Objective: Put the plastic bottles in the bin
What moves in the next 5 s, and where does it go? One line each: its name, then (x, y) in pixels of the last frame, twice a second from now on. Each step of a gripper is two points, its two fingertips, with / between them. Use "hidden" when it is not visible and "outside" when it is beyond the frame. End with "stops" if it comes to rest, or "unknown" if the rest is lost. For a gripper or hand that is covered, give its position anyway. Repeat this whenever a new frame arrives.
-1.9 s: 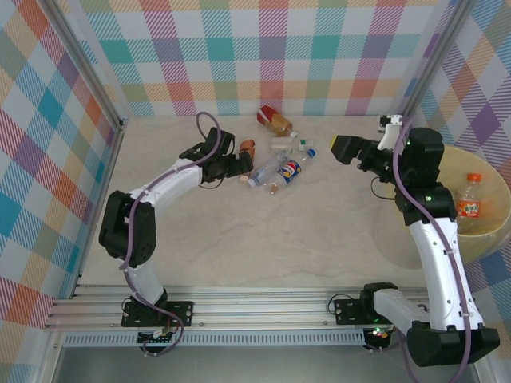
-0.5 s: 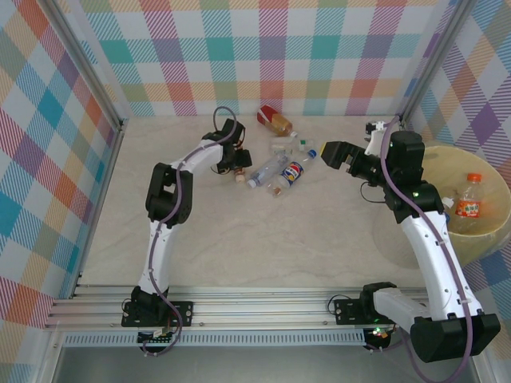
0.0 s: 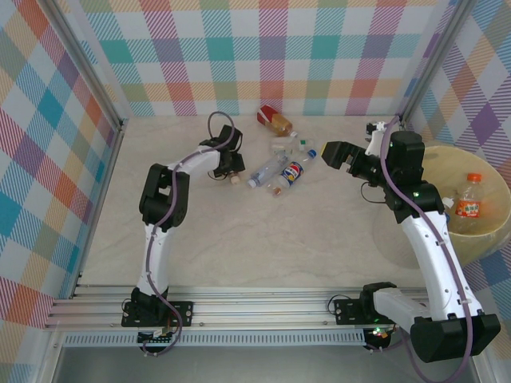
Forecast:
brown-labelled coffee bottle: (233, 161) (224, 170) (233, 161) (242, 152) (253, 148) (270, 152) (274, 152) (279, 153) (295, 158) (358, 146) (422, 135)
robot's left gripper: (222, 171)/(236, 167) (215, 184)/(230, 181) (212, 194)/(221, 192) (233, 167)/(242, 166) (257, 167)/(262, 168) (271, 175)/(275, 178) (273, 173)/(276, 176) (269, 167)/(280, 175) (256, 160)/(272, 167) (234, 158)/(258, 158) (238, 161)/(262, 160)
robot's right gripper: (323, 148)/(344, 155) (320, 148)/(341, 155) (317, 148)/(337, 156) (293, 148)/(311, 152) (273, 143)/(287, 145) (259, 147)/(270, 146) (263, 141)/(269, 140) (269, 142)/(276, 140) (285, 144)/(298, 143) (329, 139)/(347, 135) (423, 114)/(448, 118)

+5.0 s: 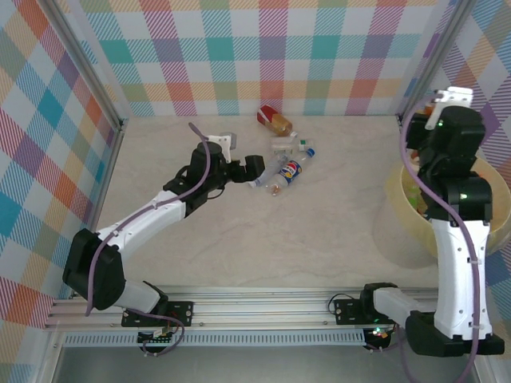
brown-labelled coffee bottle: (422, 135) (451, 166) hidden hidden (464, 209) stops
Pepsi bottle with blue cap: (289, 172) (289, 172) (289, 172) (289, 172) (289, 172) (289, 172) (289, 172) (295, 177) (296, 178) (325, 161) (381, 128)
robot's left gripper: (237, 161)/(262, 161) (240, 159)/(264, 157) (244, 159)/(268, 155) (242, 161)/(266, 157) (239, 167)/(265, 163) (221, 179)/(248, 173) (210, 184)/(236, 175) (207, 185)/(234, 177) (207, 186)/(234, 177) (213, 183)/(239, 175) (218, 182)/(243, 173)
robot's right gripper: (420, 114)/(444, 117) (451, 147)/(473, 153) (453, 173)/(489, 180) (454, 168)/(496, 178) (387, 131)/(424, 141) (299, 150)/(325, 159) (292, 162)/(311, 175) (291, 166)/(307, 177) (292, 170)/(305, 179) (304, 149)/(314, 154) (350, 119)/(364, 120)

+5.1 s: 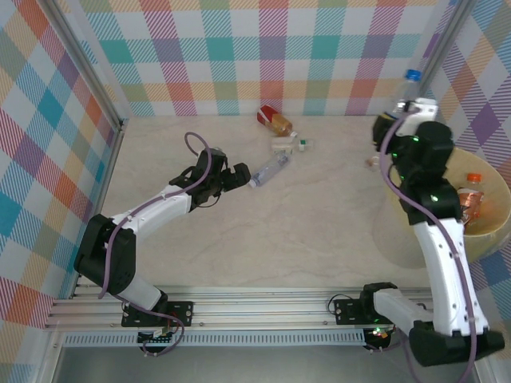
brown-labelled coffee bottle: (464, 209) (464, 209) (464, 209) (469, 216) (473, 219) stops
Pepsi bottle with blue cap: (392, 121) (448, 140) (463, 164) hidden hidden hidden (435, 195) stops
clear unlabelled bottle: (270, 169) (270, 169) (270, 169) (270, 169) (270, 169) (270, 169) (270, 169) (270, 169) (271, 167) (282, 158) (291, 151)
robot's left gripper: (219, 182)/(243, 173) (227, 178)/(251, 168) (231, 177)/(255, 167) (231, 177)/(255, 167) (233, 172)/(258, 164) (234, 164)/(259, 166) (247, 165)/(270, 174) (255, 173)/(269, 182) (254, 178)/(266, 184) (275, 170)/(285, 172) (290, 165)/(295, 166)
robot's right gripper: (381, 116)/(395, 118) (440, 134)/(457, 137) (456, 158)/(478, 160) (446, 166)/(489, 171) (423, 154)/(465, 166) (370, 139)/(397, 146) (338, 141)/(361, 147) (338, 139)/(361, 146) (336, 140)/(359, 148) (316, 140)/(331, 151) (297, 135)/(309, 145)

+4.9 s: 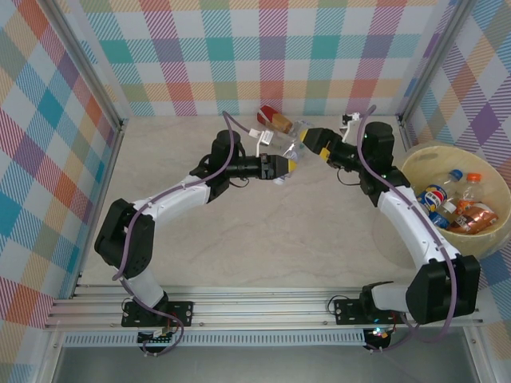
clear unlabelled bottle: (291, 151) (293, 150) (294, 148) (337, 137) (363, 130) hidden (455, 208) stops
robot's left gripper: (289, 165)/(294, 165) (292, 166)/(296, 167) (292, 164)/(297, 166) (282, 160)/(291, 167) (274, 160)/(289, 166) (275, 164)/(290, 166) (279, 161)/(295, 160) (277, 163)/(294, 161) (267, 160)/(286, 156) (235, 169)/(257, 159) (211, 177)/(234, 164)
robot's right gripper: (301, 136)/(312, 146) (292, 132)/(298, 136) (293, 131)/(298, 133) (317, 124)/(327, 125) (383, 113)/(400, 115) (439, 135)/(459, 140) (456, 161)/(488, 171) (451, 161)/(493, 176) (412, 138)/(451, 150) (345, 118)/(375, 124) (293, 132)/(315, 132)

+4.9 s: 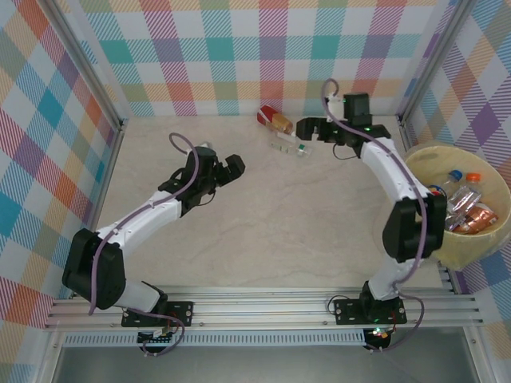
small clear bottle with green neck label: (290, 145) (290, 145) (284, 152) (272, 162) (283, 154) (294, 145) (324, 135) (384, 120) hidden (425, 176) (424, 178)
red and gold tea bottle: (276, 120) (276, 120) (276, 118) (269, 125) (268, 126) stops
robot's left gripper: (214, 175)/(238, 163) (202, 183)/(225, 169) (201, 183)/(224, 169) (200, 184)/(224, 171) (200, 185)/(224, 172) (201, 187)/(224, 173) (203, 188)/(226, 173) (209, 191)/(231, 177) (213, 188)/(235, 173) (216, 183)/(238, 168) (217, 185)/(239, 170)
robot's right gripper: (299, 128)/(322, 129) (278, 126)/(298, 127) (267, 140)/(286, 141) (258, 159)/(278, 156) (263, 163)/(278, 158) (274, 144)/(288, 140) (302, 129)/(318, 125) (372, 111)/(394, 112) (426, 126)/(449, 133) (437, 138)/(464, 151) (428, 130)/(462, 149)

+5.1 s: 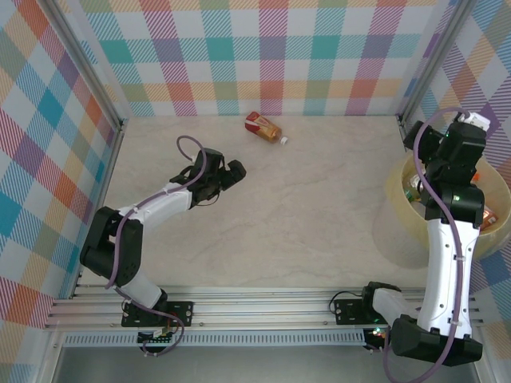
red and gold tea bottle: (265, 128) (265, 128) (265, 128) (265, 128) (263, 128) (258, 130) (253, 132) (256, 133) (257, 134) (253, 145) (249, 156)
robot's left gripper: (217, 185)/(239, 171) (218, 186)/(239, 171) (215, 186)/(237, 172) (222, 176)/(242, 160) (217, 157)/(234, 140) (219, 139)/(237, 124) (222, 137)/(241, 124) (239, 139)/(262, 134) (243, 147)/(259, 146) (240, 159)/(255, 158) (232, 185)/(247, 184)
robot's right gripper: (424, 128)/(458, 146) (364, 117)/(392, 123) (300, 123)/(326, 121) (278, 128)/(301, 132) (270, 121)/(290, 129) (263, 122)/(279, 131) (245, 142)/(259, 150) (270, 129)/(287, 140) (279, 128)/(297, 139) (283, 131)/(303, 141) (282, 145)/(303, 153)

